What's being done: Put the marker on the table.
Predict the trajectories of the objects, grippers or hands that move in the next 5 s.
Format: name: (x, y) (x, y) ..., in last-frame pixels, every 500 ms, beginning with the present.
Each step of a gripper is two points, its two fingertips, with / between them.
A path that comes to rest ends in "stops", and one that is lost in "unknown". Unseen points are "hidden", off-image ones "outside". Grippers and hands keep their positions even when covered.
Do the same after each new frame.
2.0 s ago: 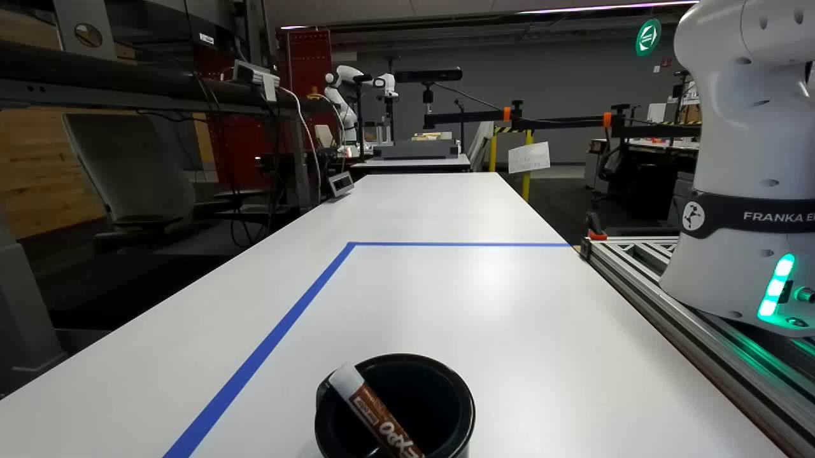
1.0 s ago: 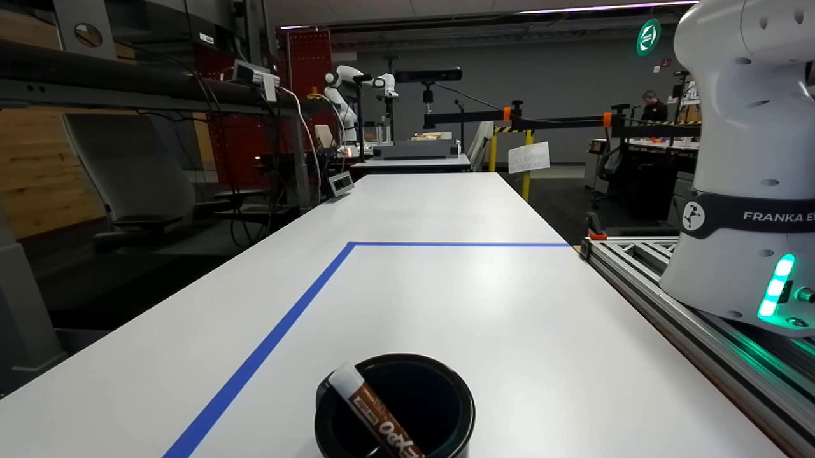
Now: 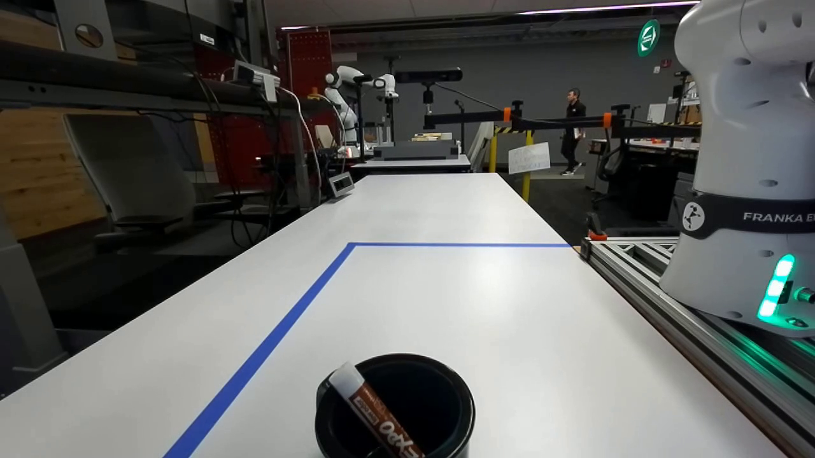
gripper: outside outside (440, 51)/(438, 43) (442, 107)/(444, 117) (431, 158)/(436, 188) (400, 216)/(404, 264) (390, 247)/(377, 301) (390, 277)/(371, 332) (374, 286)/(354, 338) (367, 316)/(347, 376) (347, 333)/(324, 393)

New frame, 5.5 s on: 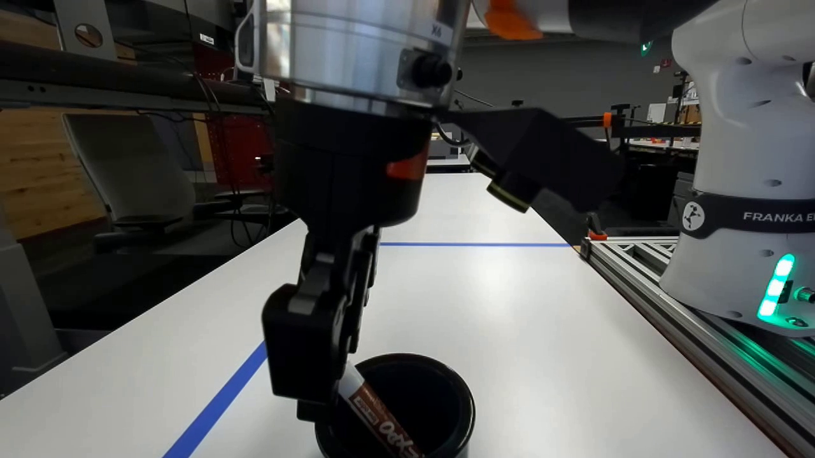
brown Expo marker: (390, 427) (391, 429) (391, 430) (392, 429) (386, 394) (383, 320) (411, 251) (445, 268) (448, 304) (434, 332) (420, 341)
gripper: (340, 348)/(317, 413) (343, 356)/(321, 405) (346, 362)/(329, 395) (343, 369)/(332, 390) (341, 351)/(330, 372) (342, 239)/(329, 249) (390, 183)/(378, 186) (429, 223)/(419, 225) (424, 270)/(415, 273) (404, 307)/(395, 312) (379, 322)/(371, 329)

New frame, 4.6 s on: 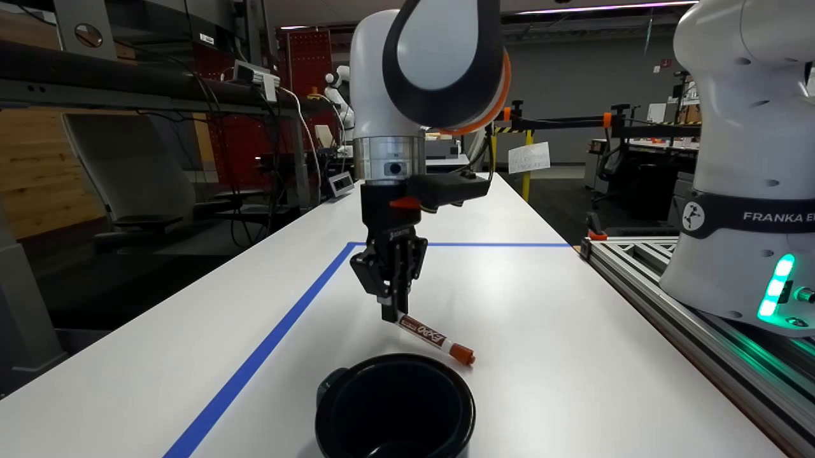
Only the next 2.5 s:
brown Expo marker: (432, 337) (418, 341) stops
gripper: (400, 313)/(392, 319) (376, 317)/(365, 328) (363, 281)/(339, 312) (389, 220)/(367, 242) (410, 176)/(387, 184) (411, 177)/(388, 185)

